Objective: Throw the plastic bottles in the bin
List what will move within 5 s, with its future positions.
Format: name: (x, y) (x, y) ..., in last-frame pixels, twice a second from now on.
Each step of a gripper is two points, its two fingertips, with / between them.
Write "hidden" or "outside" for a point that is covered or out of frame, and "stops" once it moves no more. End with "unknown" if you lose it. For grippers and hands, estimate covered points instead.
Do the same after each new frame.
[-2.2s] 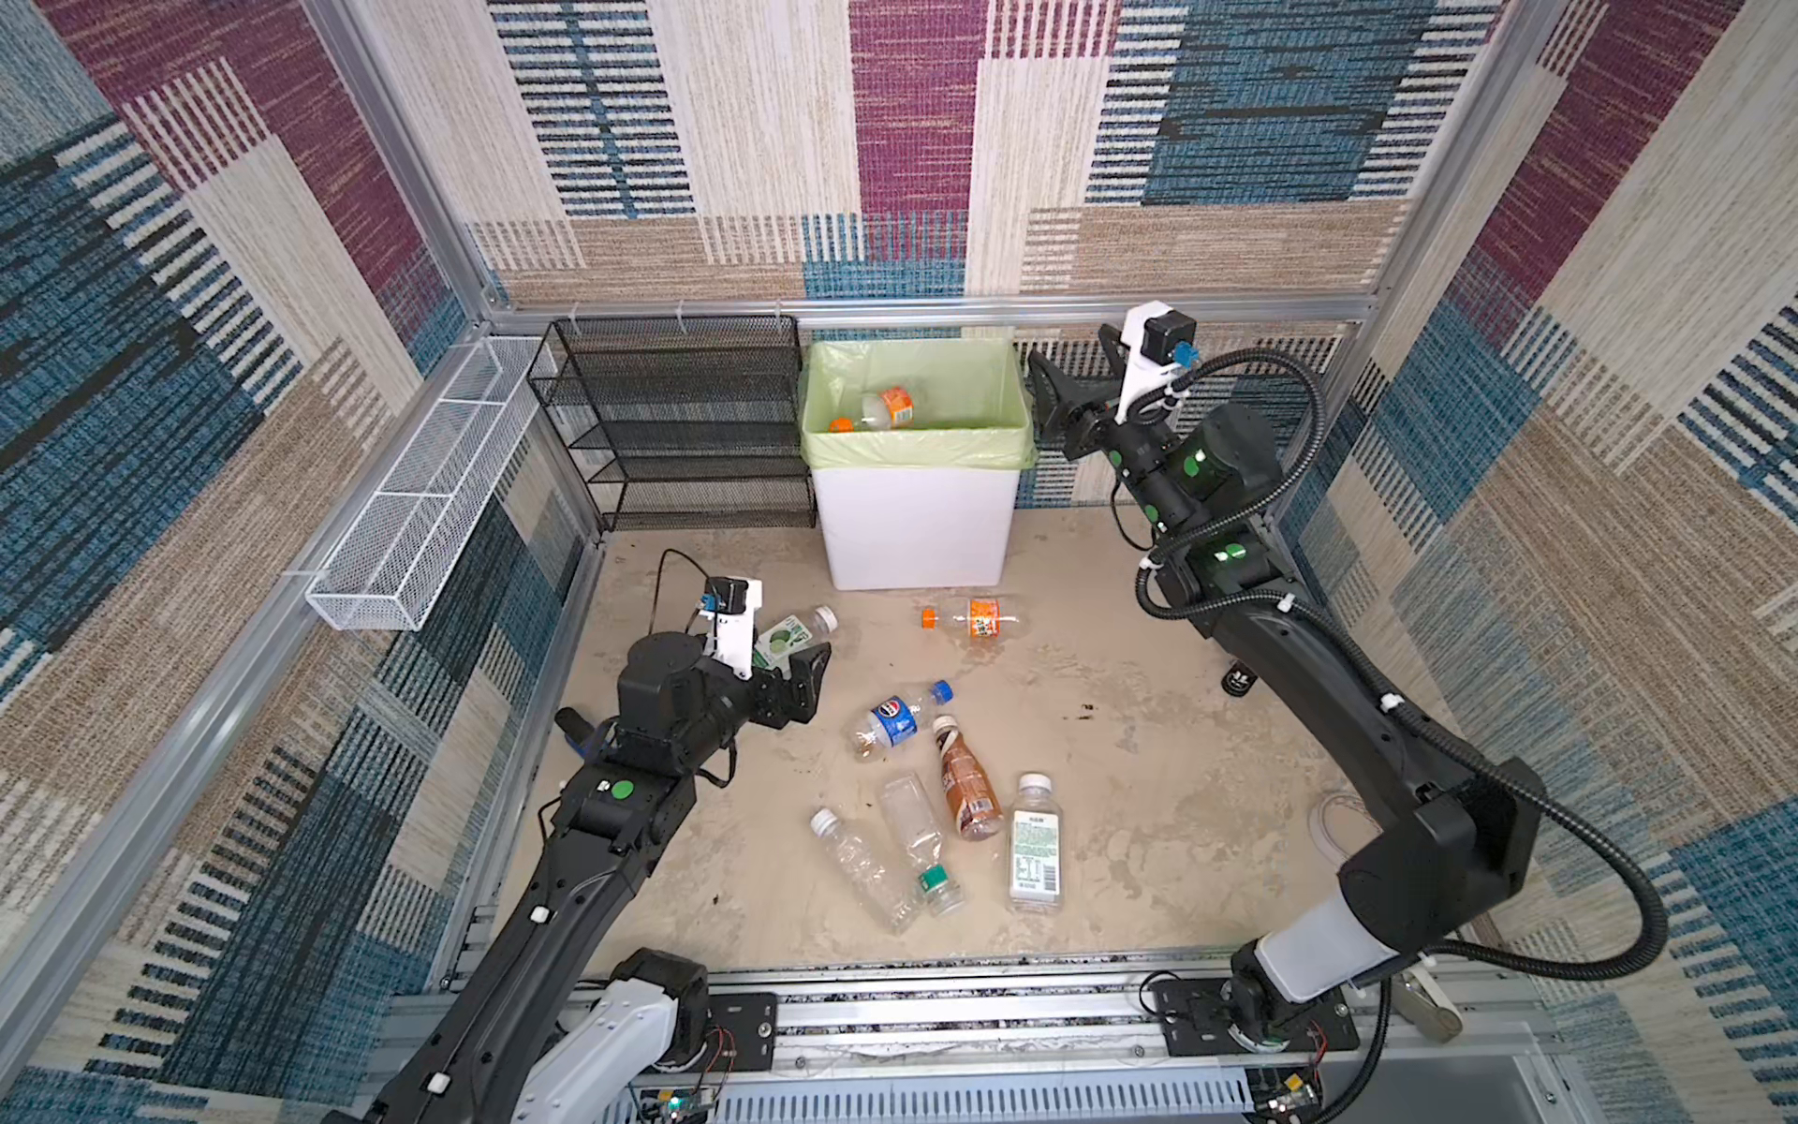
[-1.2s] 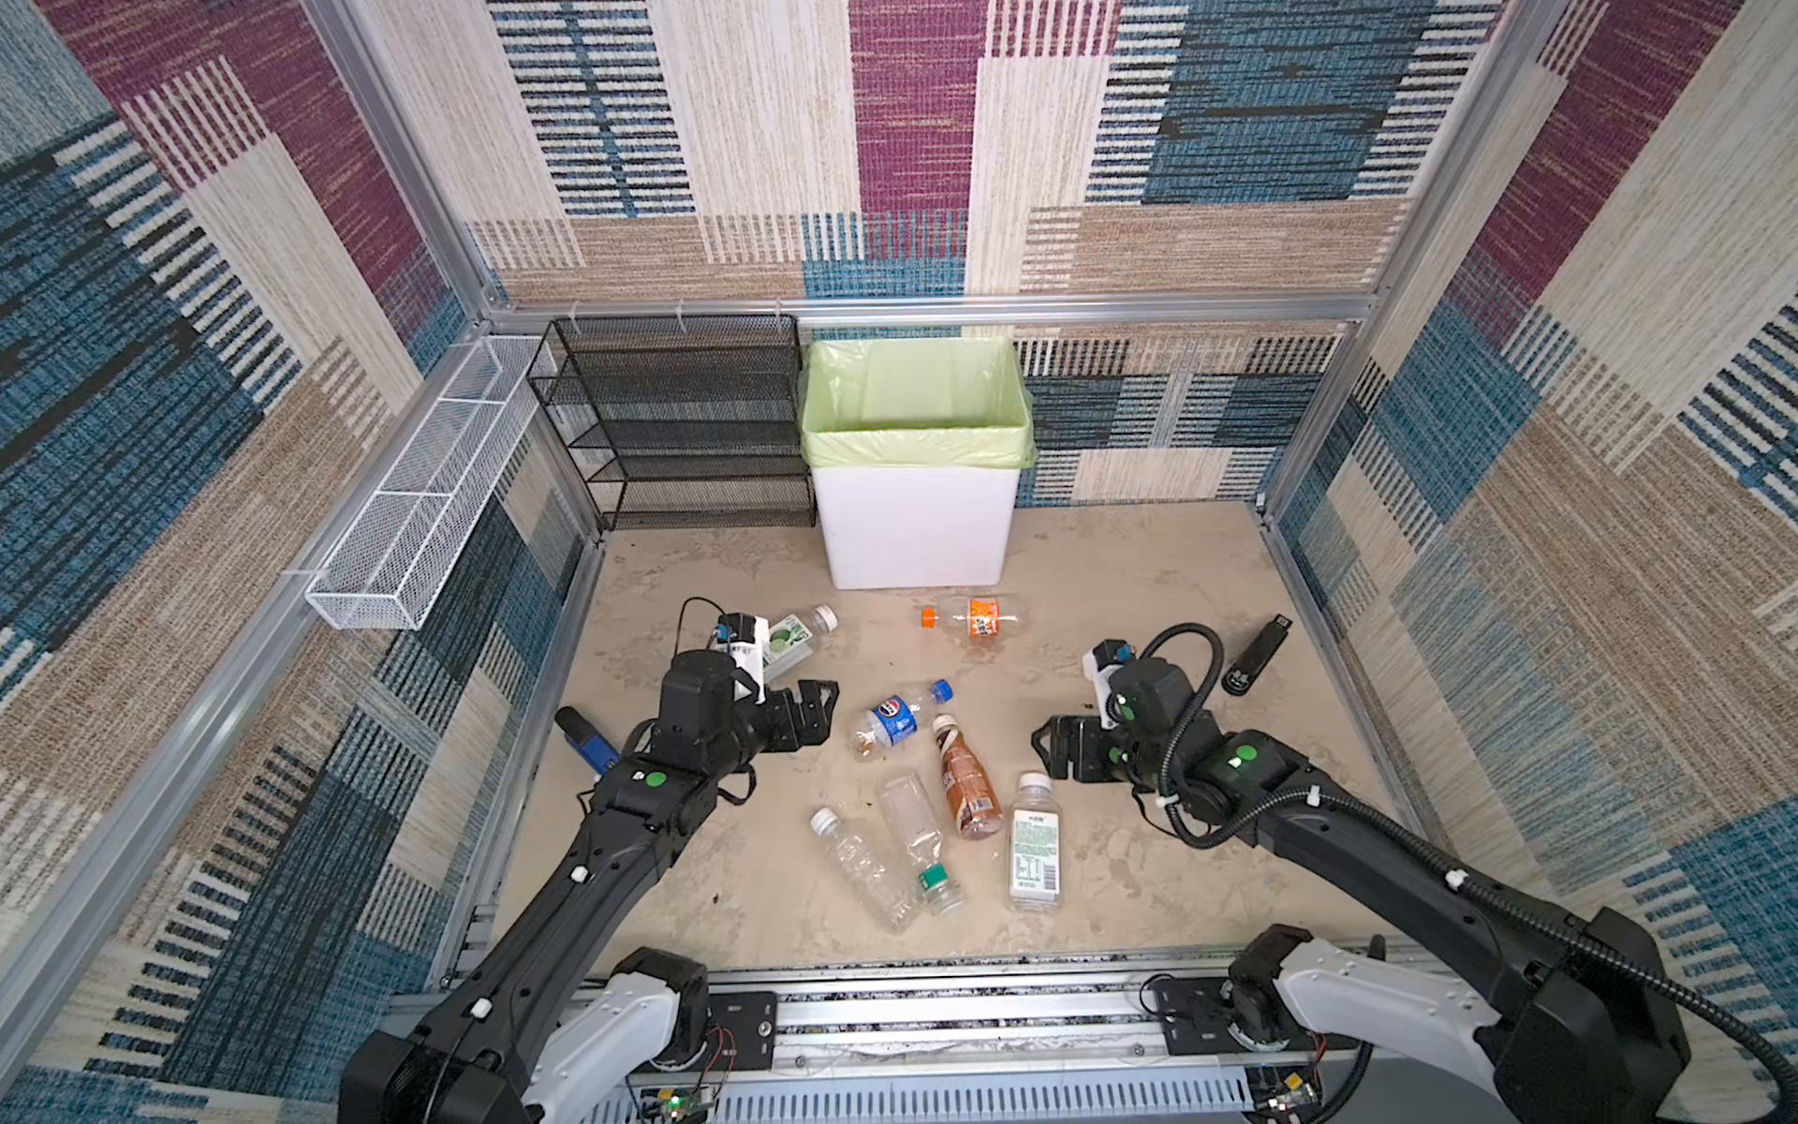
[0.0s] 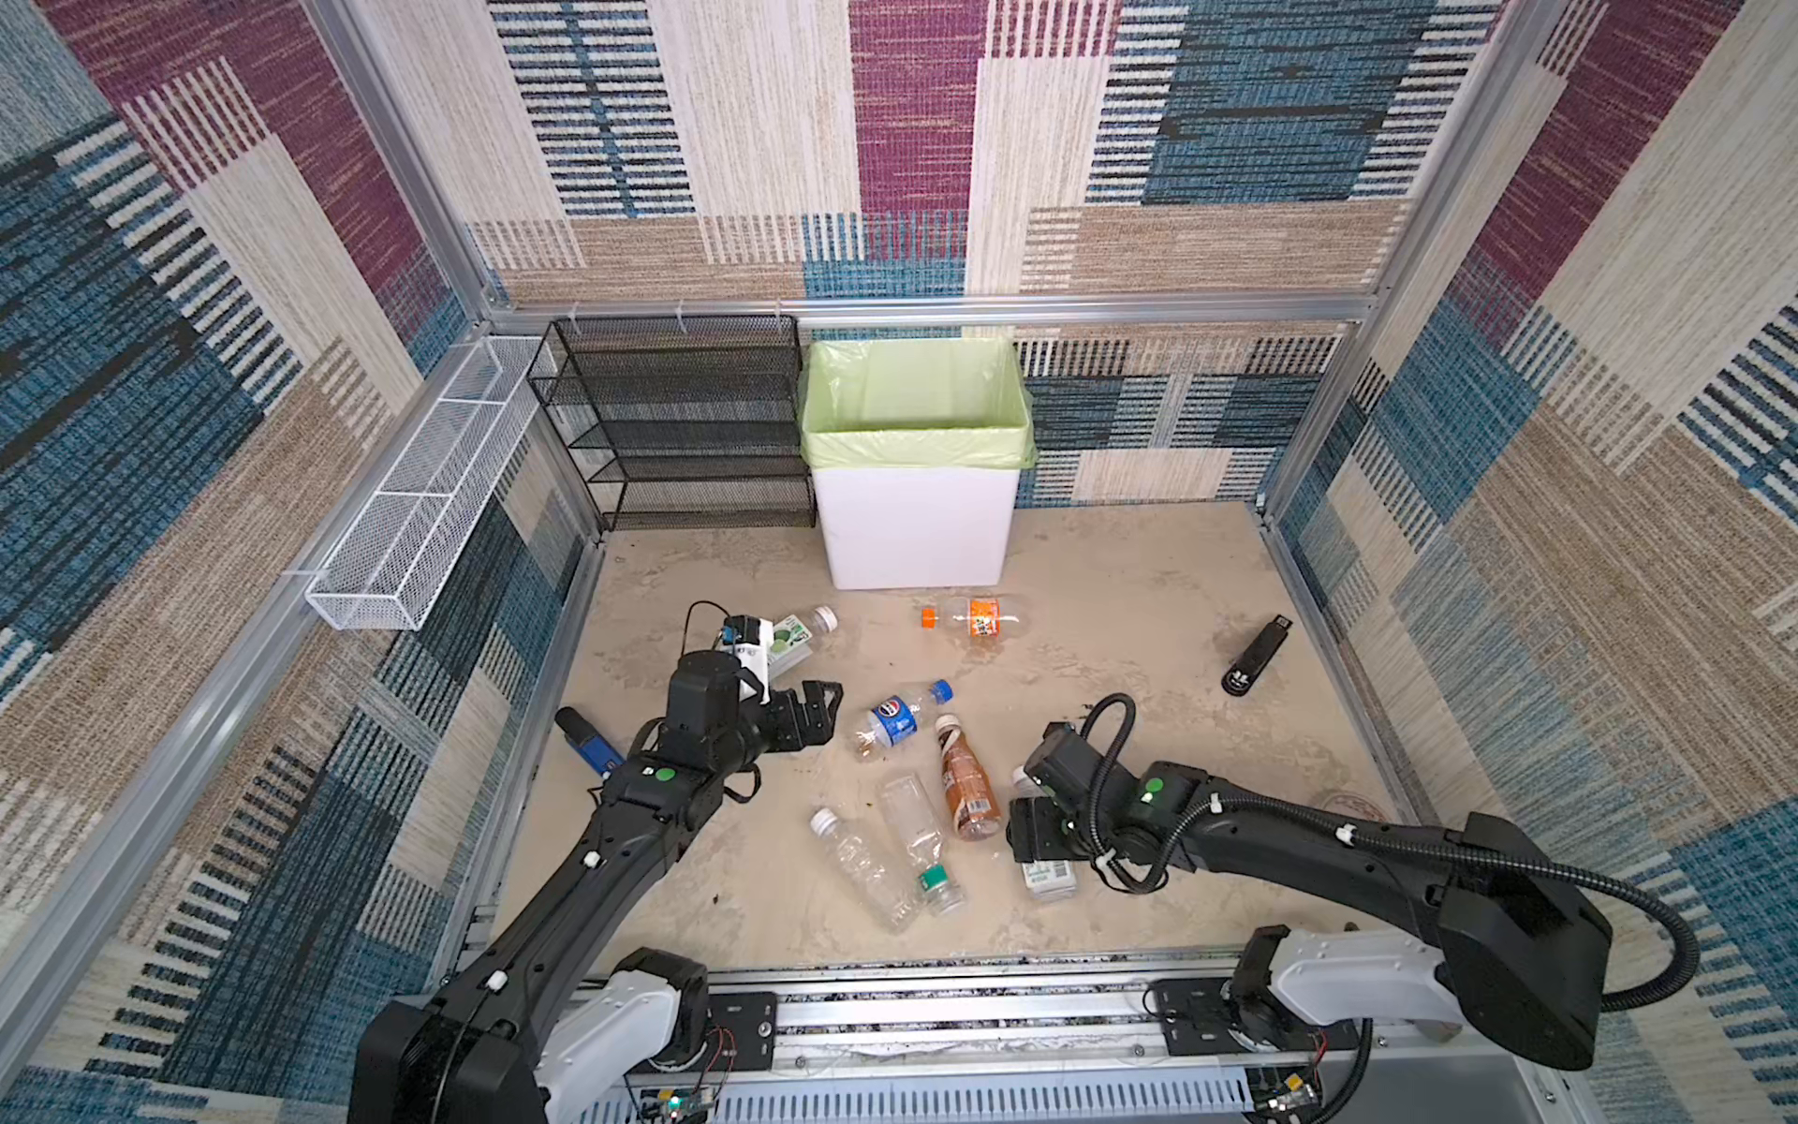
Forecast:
square bottle with white label: (1042, 837) (1053, 815) (1063, 792) (1073, 770) (1138, 554) (1155, 346) hidden hidden hidden hidden hidden
left gripper: (843, 686)/(806, 680) (844, 685)/(806, 680) (845, 684)/(806, 680) (846, 683)/(806, 680) (843, 677)/(804, 674) (829, 672)/(787, 674) (826, 664)/(788, 663) (812, 635)/(781, 632) (806, 663)/(773, 635) (790, 666)/(761, 638) (790, 668)/(764, 640)
right gripper: (1014, 843)/(1068, 837) (1025, 821)/(1079, 814) (1037, 798)/(1090, 791) (1048, 776)/(1101, 767) (1098, 570)/(1172, 570) (1101, 360)/(1200, 371) (1083, 372)/(1172, 365) (1082, 430)/(1163, 413) (1101, 582)/(1160, 584) (1096, 604)/(1160, 604) (1093, 604)/(1158, 606)

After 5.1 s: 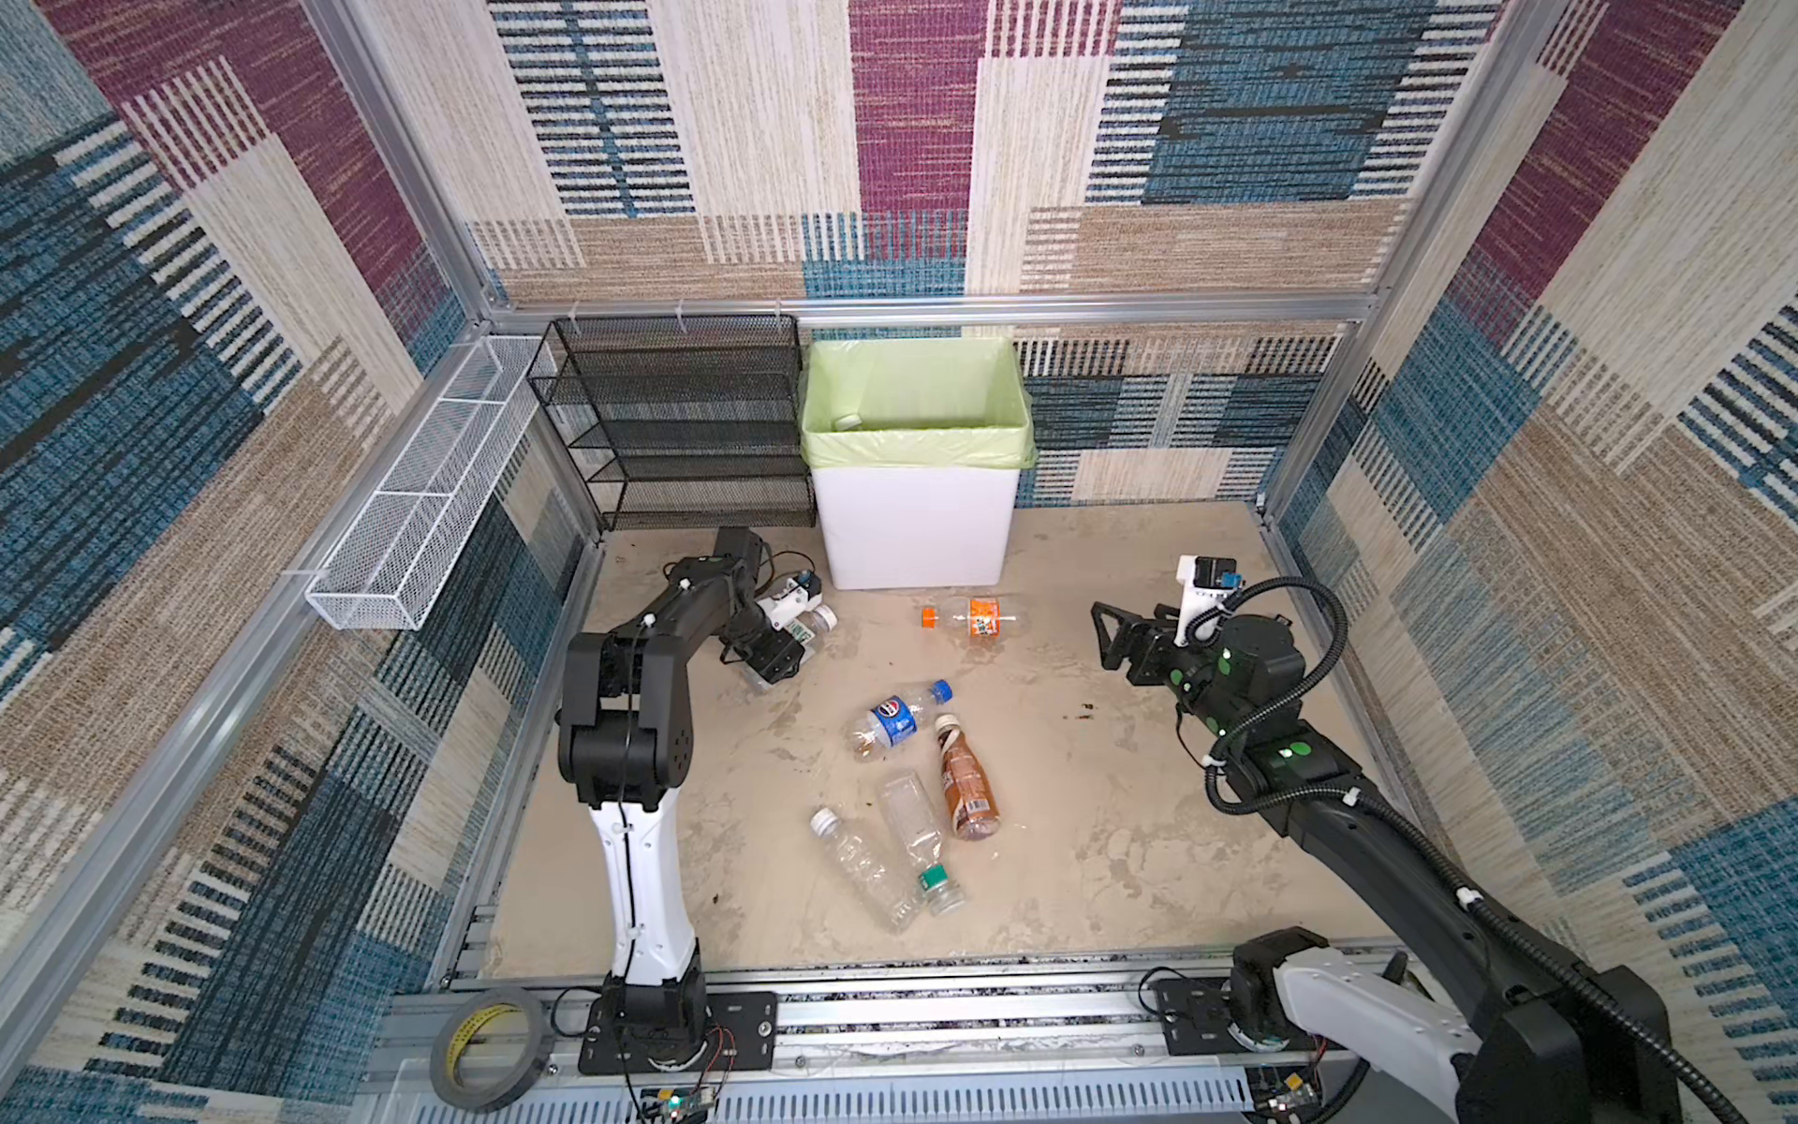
white-capped bottle with green label: (790, 643) (790, 627) (774, 569) (734, 471) (783, 495) (894, 609) (923, 639) (916, 622) stops
brown coffee bottle: (966, 781) (966, 781) (966, 781) (966, 781) (980, 791) (1001, 806) (1055, 899) (1097, 973) (1098, 977) (1098, 984) (1088, 973)
blue-labelled bottle with blue cap: (896, 719) (896, 719) (896, 719) (896, 719) (897, 731) (899, 749) (899, 746) (915, 738) (939, 730) (955, 725) (955, 726)
left gripper: (790, 669)/(764, 641) (790, 660)/(764, 635) (802, 601)/(745, 586) (794, 506)/(707, 493) (818, 417)/(730, 406) (864, 339)/(793, 332) (838, 483)/(795, 479) (818, 593)/(777, 589) (822, 619)/(776, 614) stops
right gripper: (1093, 604)/(1158, 607) (1096, 604)/(1160, 607) (1100, 618)/(1160, 621) (1113, 626)/(1170, 625) (1111, 629)/(1167, 625) (1093, 634)/(1150, 626) (1065, 660)/(1110, 656) (1074, 763)/(1111, 739) (1085, 877)/(1125, 835) (1079, 927)/(1126, 886) (1077, 917)/(1124, 903)

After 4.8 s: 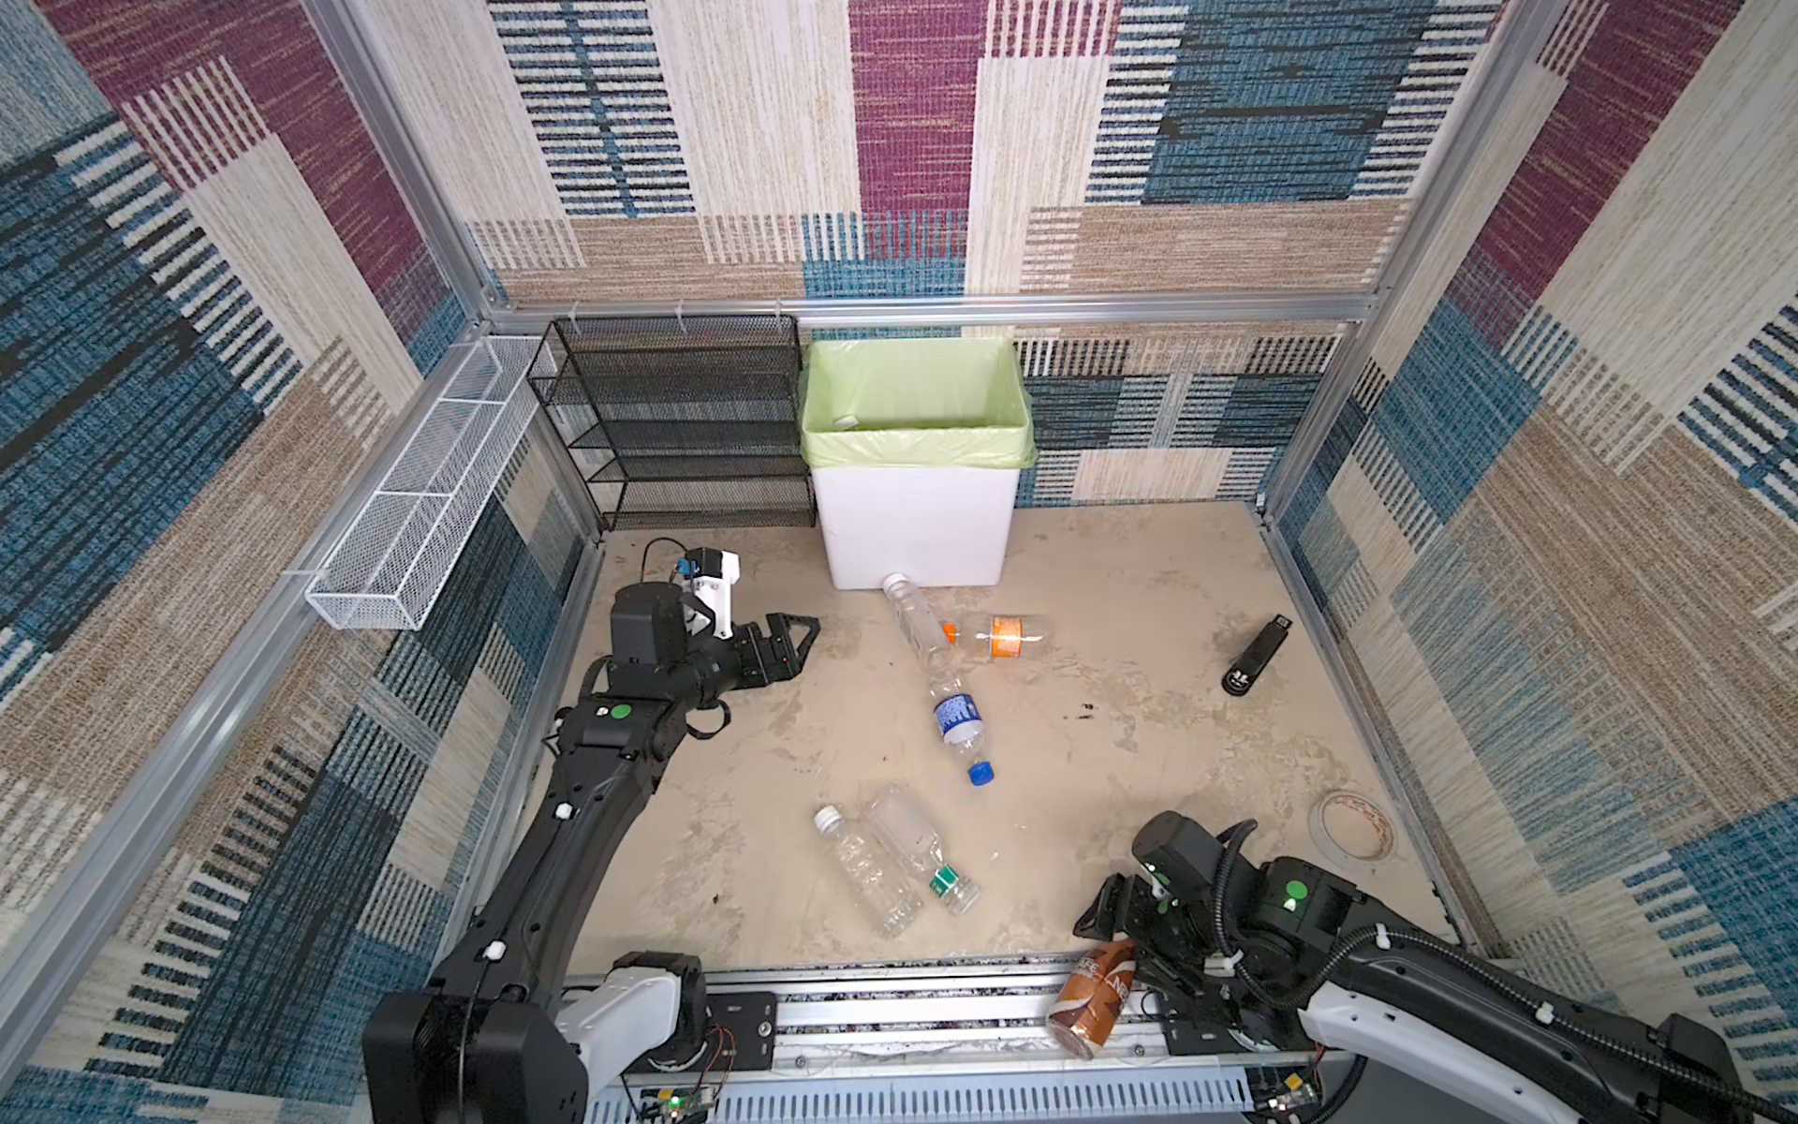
brown coffee bottle: (1098, 989) (1073, 950) (1067, 867) (1062, 784) (1074, 691) (1099, 593) (1149, 496) (1087, 302) (893, 419) hidden hidden
left gripper: (818, 621)/(770, 615) (818, 621)/(770, 615) (820, 625)/(773, 613) (822, 628)/(777, 611) (825, 637)/(780, 621) (829, 650)/(782, 640) (834, 663)/(784, 659) (841, 669)/(786, 670) (841, 690)/(789, 689) (867, 781)/(830, 761) (860, 863)/(865, 830)
right gripper: (1076, 930)/(1129, 899) (1079, 896)/(1115, 908) (1061, 831)/(1101, 837) (1044, 765)/(1087, 767) (1051, 686)/(1099, 686) (1074, 597)/(1128, 597) (1120, 507)/(1184, 504) (1075, 282)/(1150, 278) (972, 297)/(1038, 280) (1036, 414)/(1076, 410) (1077, 502)/(1116, 504)

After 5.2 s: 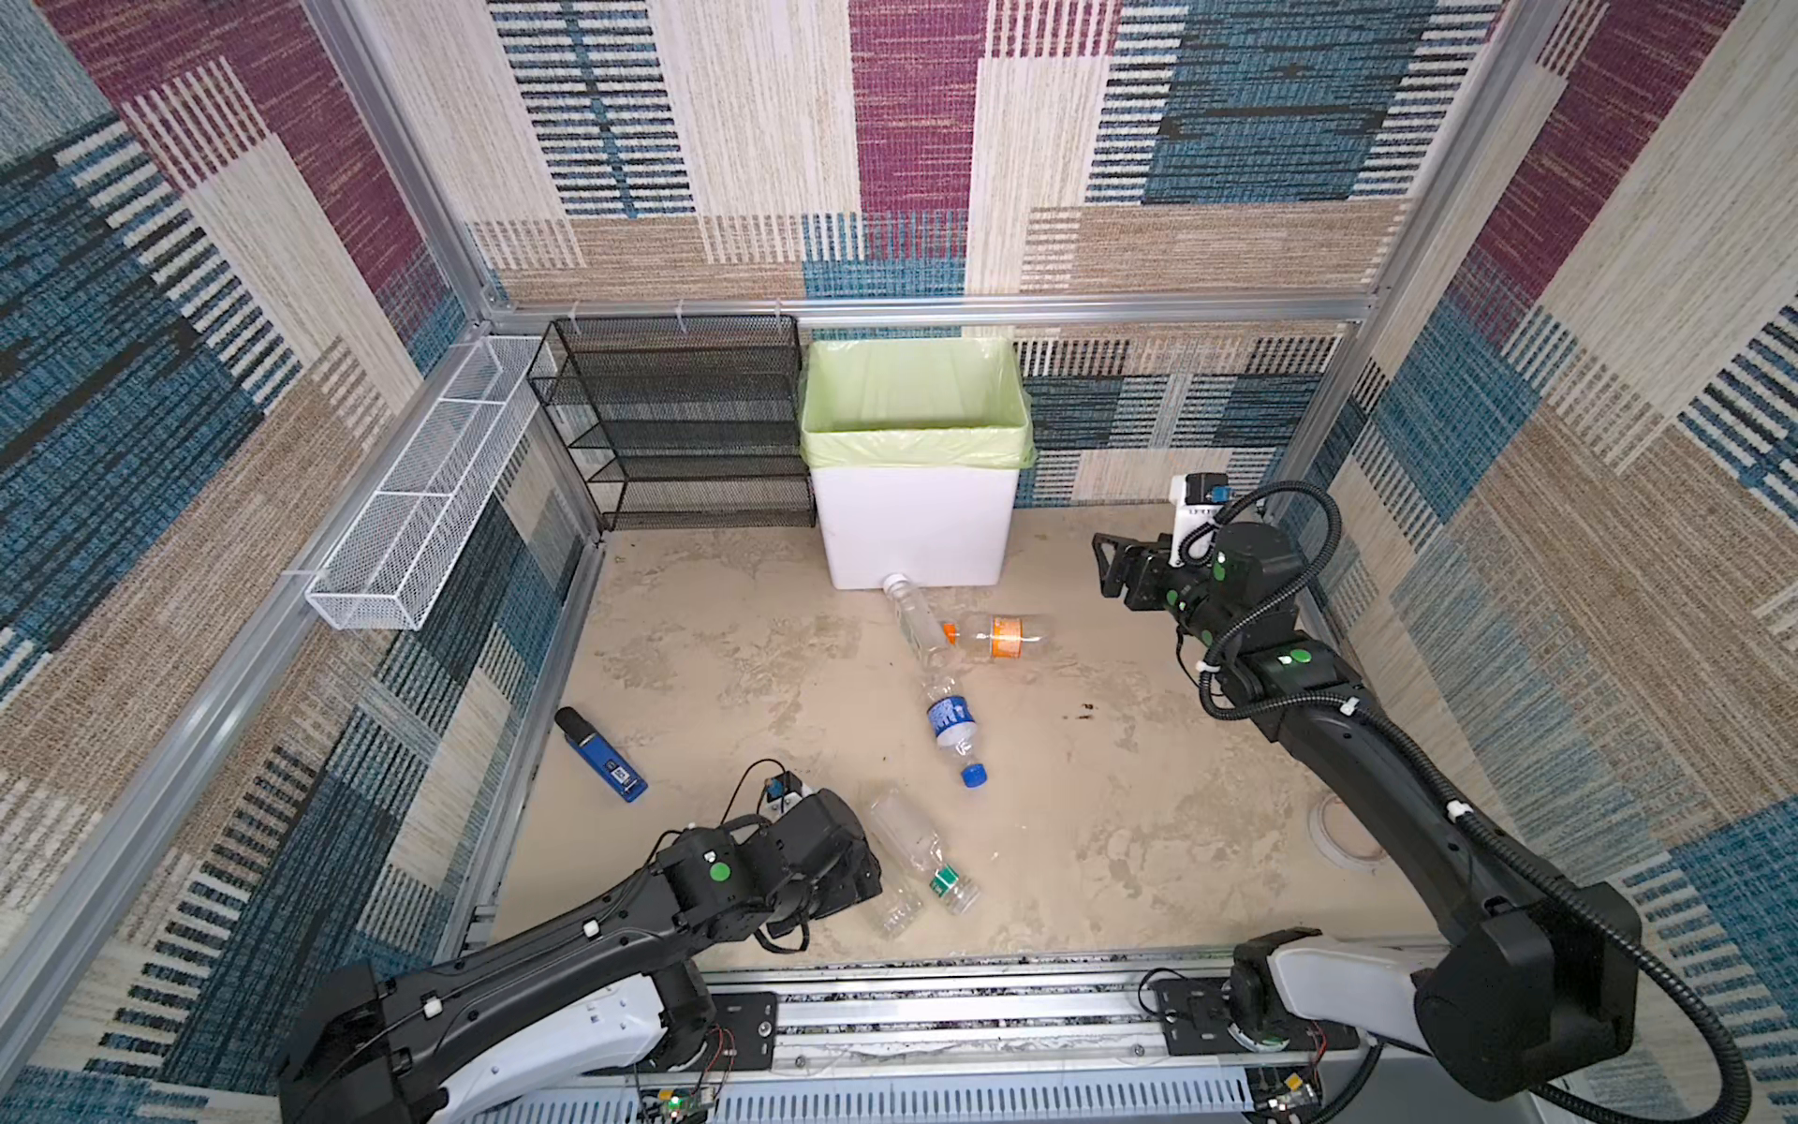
blue-labelled bottle with blue cap: (952, 725) (952, 725) (952, 725) (952, 725) (952, 725) (958, 729) (966, 735) (973, 741) (978, 742) (983, 740) (997, 728)
clear ribbed bottle with white cap: (865, 871) (865, 871) (846, 871) (857, 724) (869, 577) hidden hidden hidden hidden hidden hidden
left gripper: (857, 896)/(879, 857) (848, 888)/(893, 857) (826, 882)/(868, 854) (864, 735)/(855, 716) (903, 589)/(843, 578) (894, 518)/(828, 515) (875, 466)/(813, 470) (855, 415)/(798, 425) (800, 555)/(766, 565) (796, 604)/(762, 613) (799, 605)/(765, 613)
right gripper: (1093, 537)/(1132, 542) (1098, 554)/(1138, 556) (1104, 554)/(1143, 559) (1107, 563)/(1146, 567) (1109, 571)/(1149, 575) (1090, 588)/(1130, 589) (1066, 607)/(1107, 605) (1042, 626)/(1083, 621) (986, 711)/(1025, 696) (963, 746)/(1005, 734) (977, 731)/(1017, 718)

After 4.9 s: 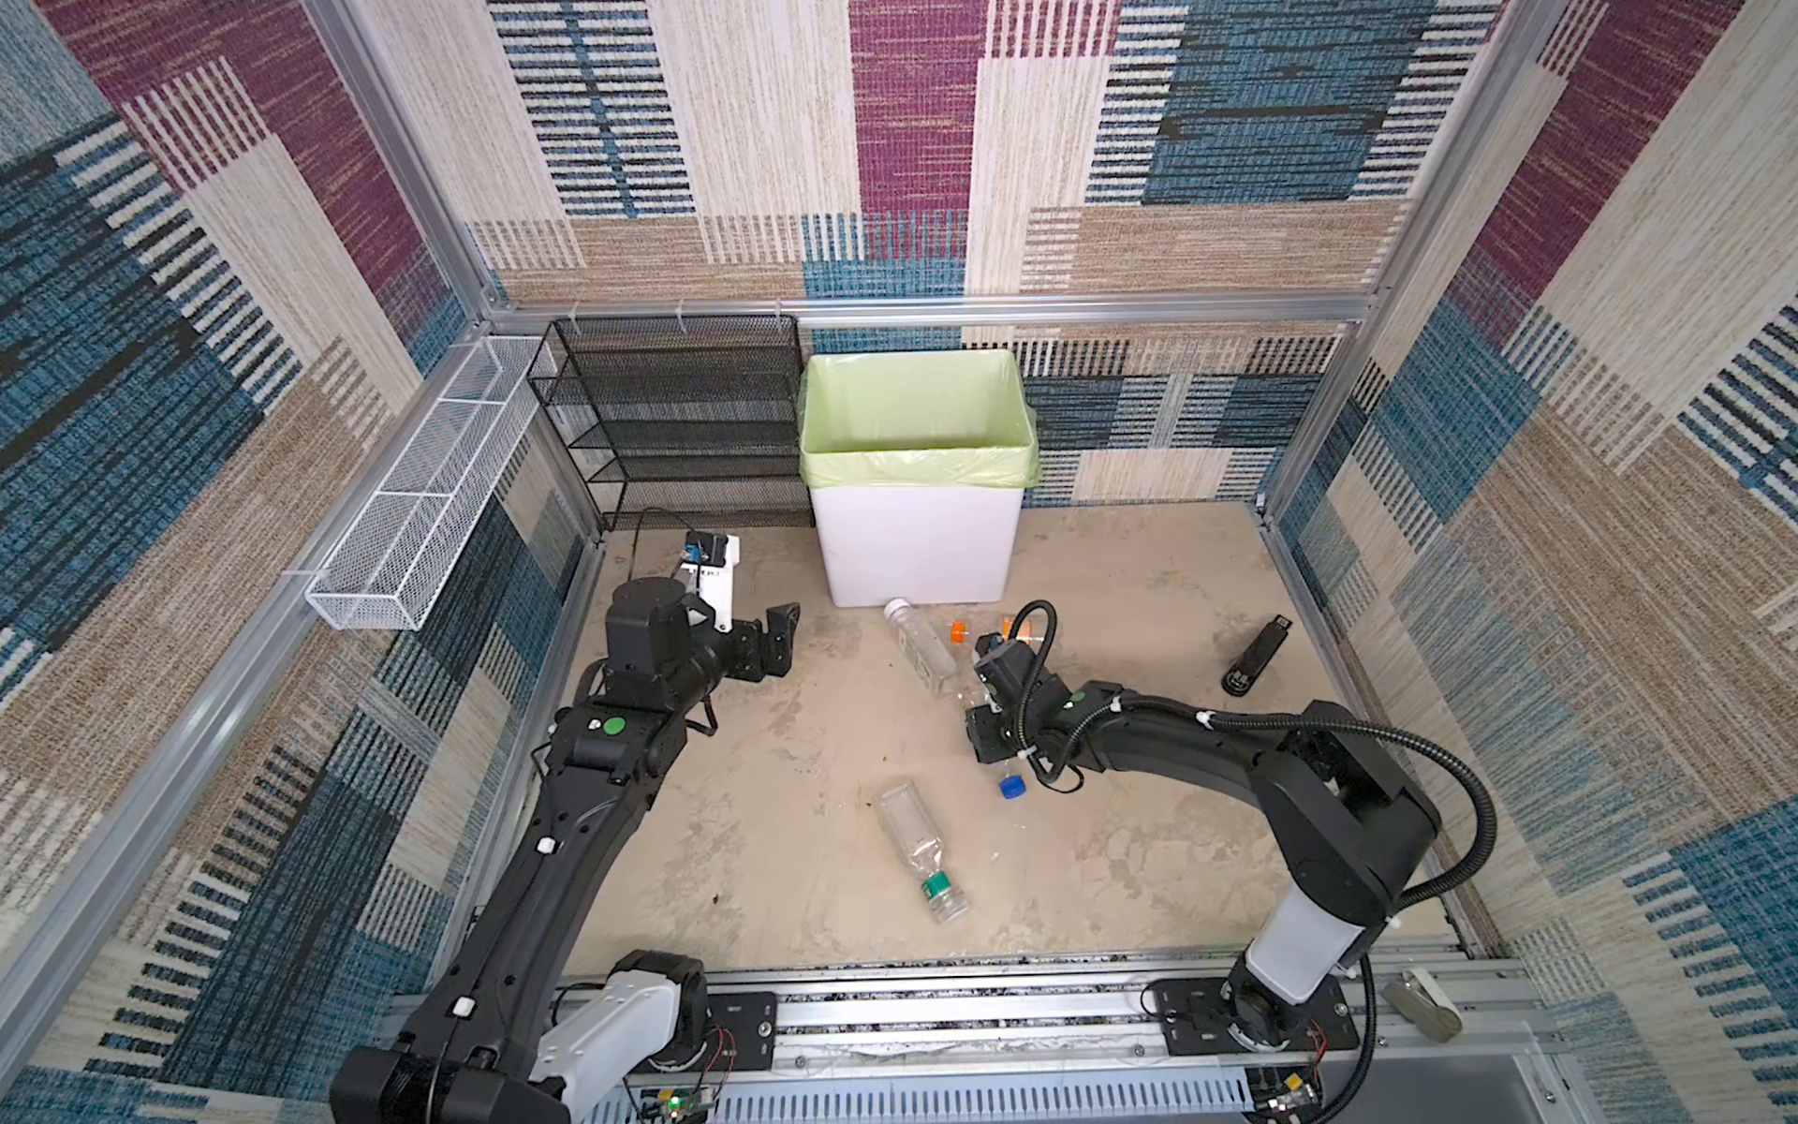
blue-labelled bottle with blue cap: (992, 733) (1017, 705) (1112, 543) (1208, 354) (885, 450) hidden hidden hidden hidden hidden hidden
left gripper: (798, 604)/(764, 613) (804, 610)/(767, 613) (805, 629)/(761, 632) (804, 655)/(739, 652) (795, 663)/(728, 660) (834, 688)/(790, 688) (859, 749)/(849, 742) (884, 809)/(908, 797) (893, 837)/(941, 815) (891, 781)/(944, 776) (902, 792)/(958, 804)
right gripper: (972, 739)/(1011, 725) (997, 700)/(1039, 688) (1079, 542)/(1147, 544) (1158, 371)/(1253, 379) (997, 270)/(1084, 242) (1051, 509)/(1093, 509) (1064, 552)/(1104, 553) (1077, 595)/(1114, 597) (1087, 610)/(1124, 613) (1093, 615)/(1129, 618) (1093, 627)/(1129, 629)

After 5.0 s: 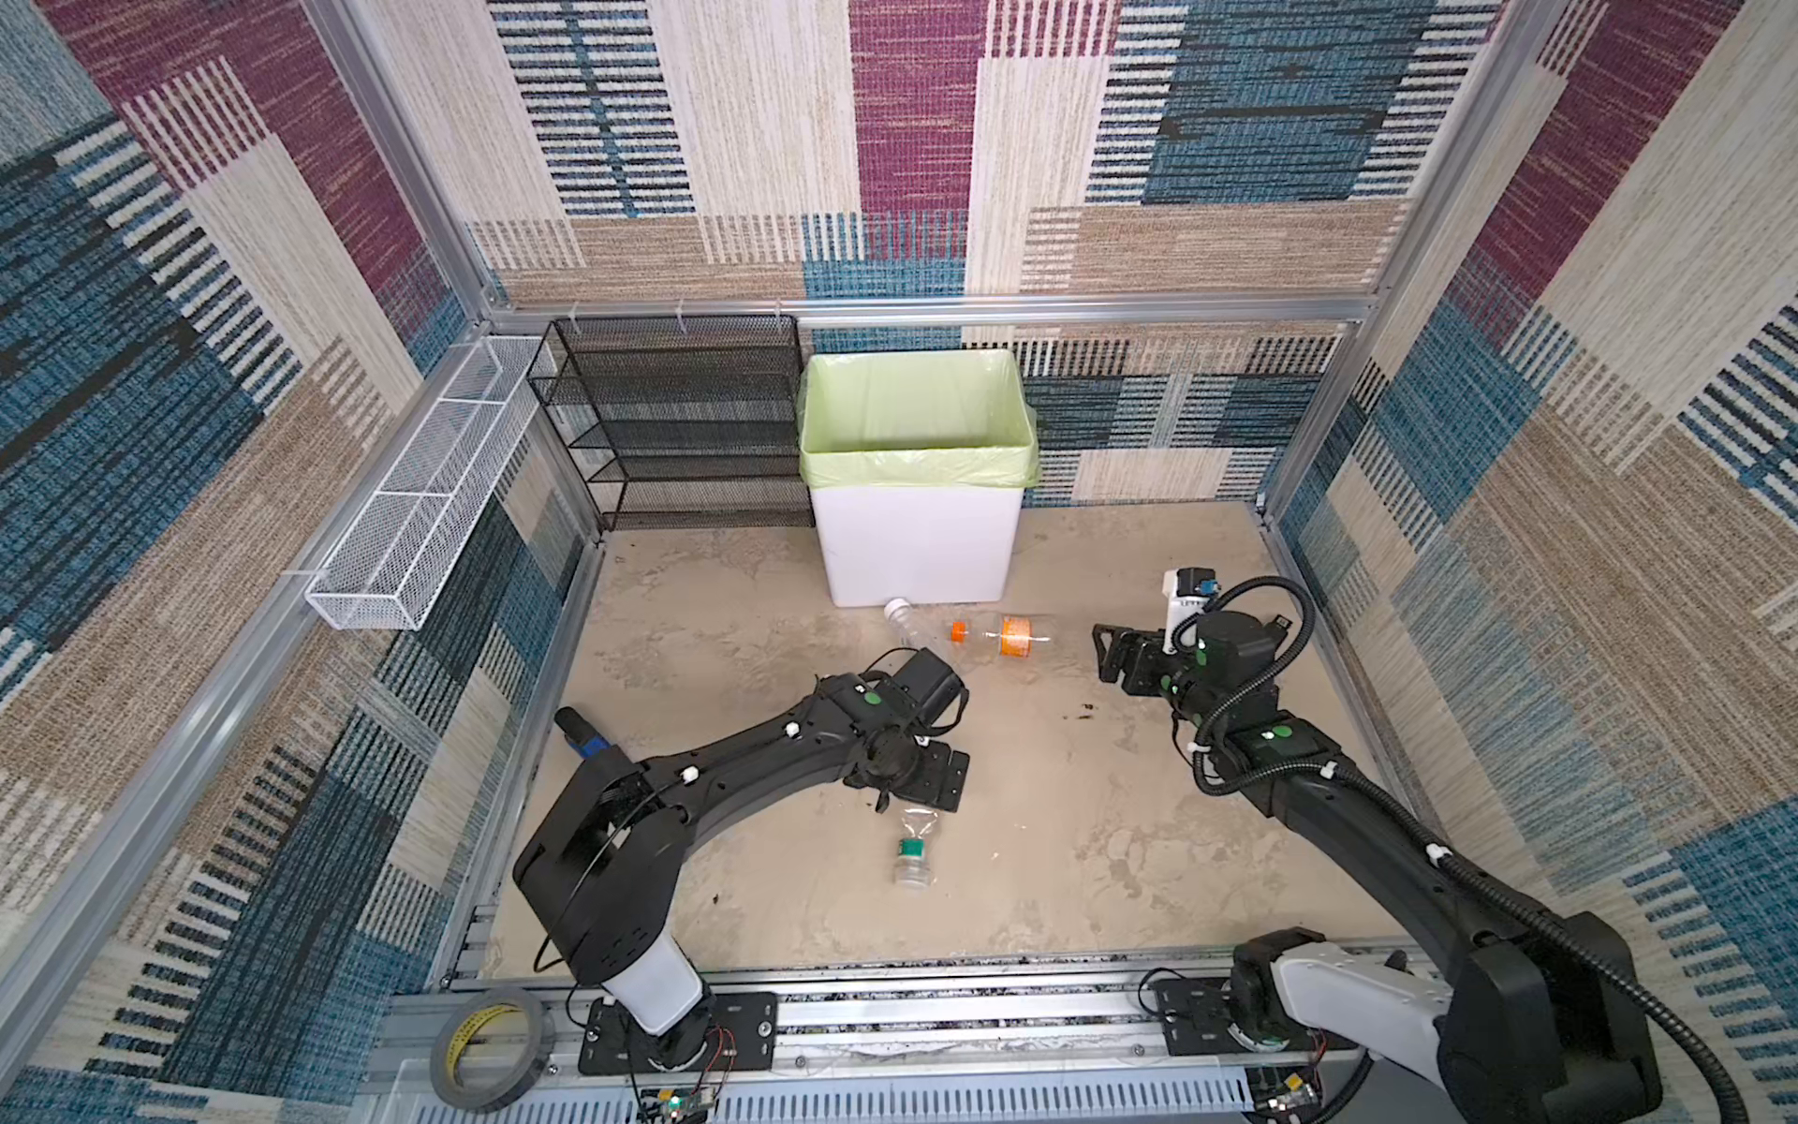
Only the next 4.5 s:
clear bottle with green neck: (919, 812) (916, 810) (907, 795) (899, 694) (896, 551) hidden hidden hidden hidden hidden
left gripper: (902, 792)/(958, 804) (892, 809)/(946, 815) (879, 812)/(930, 815) (877, 702)/(927, 688) (843, 554)/(947, 551) (828, 512)/(913, 503) (813, 471)/(880, 456) (793, 478)/(845, 461) (766, 557)/(809, 547) (750, 604)/(787, 599)
right gripper: (1093, 627)/(1129, 629) (1093, 629)/(1129, 629) (1093, 629)/(1129, 629) (1090, 632)/(1127, 632) (1096, 615)/(1132, 618) (1085, 622)/(1121, 624) (1074, 628)/(1111, 629) (1037, 638)/(1073, 634) (961, 654)/(996, 638) (919, 660)/(952, 638)

